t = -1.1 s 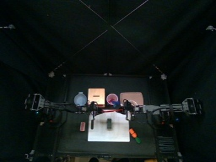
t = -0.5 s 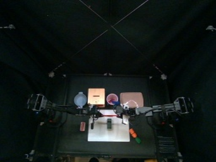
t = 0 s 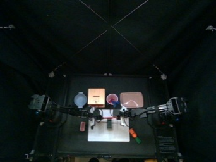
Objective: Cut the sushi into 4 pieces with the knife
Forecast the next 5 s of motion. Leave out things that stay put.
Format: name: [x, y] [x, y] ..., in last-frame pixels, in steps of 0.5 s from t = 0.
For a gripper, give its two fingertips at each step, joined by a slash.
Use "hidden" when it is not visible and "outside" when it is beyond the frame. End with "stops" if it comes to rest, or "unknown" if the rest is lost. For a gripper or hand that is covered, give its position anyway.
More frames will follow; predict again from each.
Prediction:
red knife: [110, 118] [109, 119] [110, 120] [110, 121] [110, 122] [110, 122] [110, 123] [110, 124] [110, 125] stops
dark green sushi piece: [109, 126] [109, 126] [109, 126] [109, 127] [110, 128] [110, 128] [110, 128] [110, 128] [111, 129] stops
dark green sushi piece: [109, 121] [109, 121] [109, 122] [109, 122] [109, 123] [109, 124] [110, 124] [110, 124] [110, 125] stops
left gripper: [103, 118]/[103, 119] [104, 119]/[104, 120] [104, 120]/[104, 121] [104, 121]/[104, 122] [105, 121]/[105, 122] [105, 122]/[105, 123] [105, 123]/[105, 124] [105, 124]/[105, 125] [105, 125]/[105, 126] [106, 127]/[106, 128] [106, 128]/[106, 129]
right gripper: [116, 118]/[116, 119] [117, 119]/[117, 120] [117, 119]/[117, 120] [117, 120]/[117, 121] [116, 121]/[116, 122] [116, 121]/[116, 122] [117, 121]/[117, 123] [117, 122]/[117, 123] [117, 123]/[117, 124] stops

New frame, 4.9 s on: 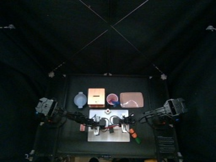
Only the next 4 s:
red knife: [111, 127] [110, 128] [110, 125] [110, 121] [112, 127] [112, 129] stops
dark green sushi piece: [110, 127] [111, 126] [110, 124] [110, 120] stops
left gripper: [106, 128]/[106, 129] [106, 128]/[106, 129] [106, 125]/[106, 126] [106, 121]/[106, 122] [107, 127]/[107, 128] [107, 130]/[107, 131] [108, 130]/[108, 131] stops
right gripper: [117, 125]/[117, 126] [116, 125]/[116, 126] [117, 123]/[117, 124] [118, 120]/[118, 121] [118, 125]/[118, 126] [118, 127]/[118, 128] stops

